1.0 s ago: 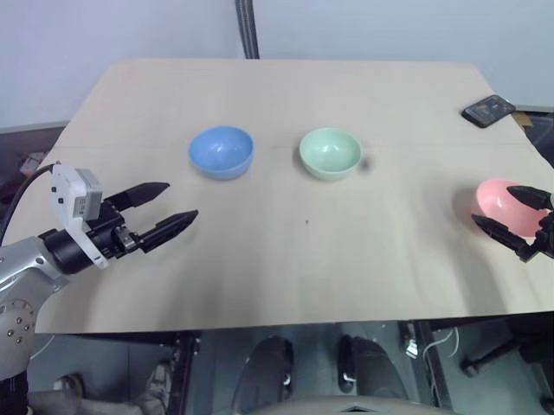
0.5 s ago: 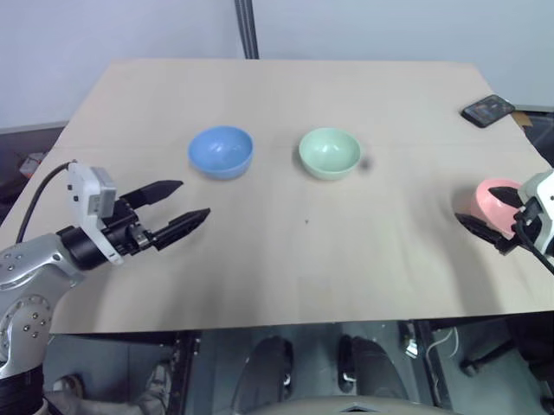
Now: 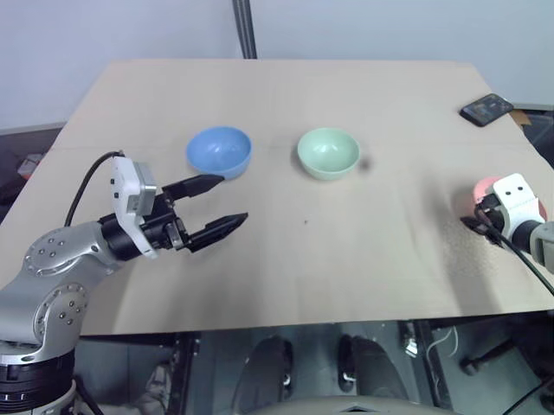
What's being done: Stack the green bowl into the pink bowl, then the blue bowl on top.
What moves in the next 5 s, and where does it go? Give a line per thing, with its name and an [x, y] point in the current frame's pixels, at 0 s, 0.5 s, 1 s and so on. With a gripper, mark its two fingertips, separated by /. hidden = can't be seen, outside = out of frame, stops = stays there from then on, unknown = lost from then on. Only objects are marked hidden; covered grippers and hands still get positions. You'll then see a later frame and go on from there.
pink bowl: [509, 208] [424, 195] [353, 210] [338, 213] [335, 213] [333, 210] [325, 212] [325, 212] [326, 209] [333, 214] [335, 214]
green bowl: [329, 154] [329, 154] [329, 154] [329, 154] [324, 154] [321, 154] [319, 148] [317, 148] [317, 148] [327, 108] [337, 151]
blue bowl: [219, 153] [219, 153] [219, 153] [219, 153] [213, 154] [209, 155] [203, 156] [203, 156] [203, 156] [210, 154] [211, 152]
left gripper: [224, 177]/[248, 214] [222, 176]/[248, 210] [218, 185]/[243, 217] [214, 185]/[241, 216] [207, 191]/[236, 220] [195, 198]/[227, 224] [199, 195]/[232, 222] [209, 185]/[241, 212] [201, 198]/[233, 222] [205, 191]/[238, 217] [215, 183]/[241, 205]
right gripper: [475, 206]/[460, 219] [405, 208]/[394, 214] [333, 231]/[327, 254] [337, 167]/[325, 202] [312, 144]/[296, 174] [304, 154]/[292, 172] [304, 150]/[295, 163] [308, 142]/[293, 166] [302, 157]/[297, 167] [312, 126]/[304, 135] [342, 150]/[328, 166]

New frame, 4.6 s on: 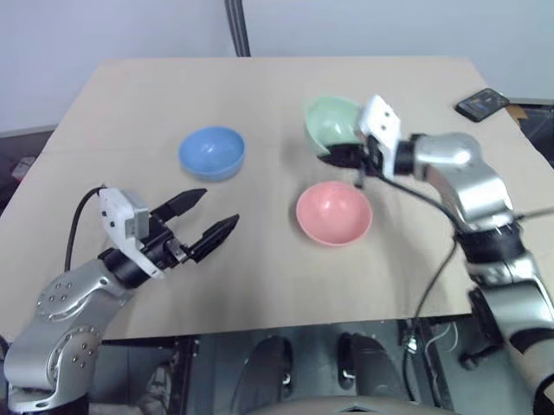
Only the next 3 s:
green bowl: [337, 127] [338, 157] [339, 186] [339, 210] stops
blue bowl: [210, 154] [212, 151] [213, 149] [215, 146] [263, 144] [332, 169] [335, 202]
left gripper: [207, 190]/[240, 215] [216, 182]/[242, 203] [226, 173]/[244, 190] [235, 164]/[246, 176] [275, 165]/[283, 174] [321, 165]/[330, 191] [313, 148]/[321, 194]
right gripper: [325, 148]/[317, 156] [346, 150]/[331, 169] [367, 153]/[345, 181] [387, 156]/[359, 192] [418, 164]/[385, 195] [443, 174]/[409, 203] [430, 178]/[399, 208]

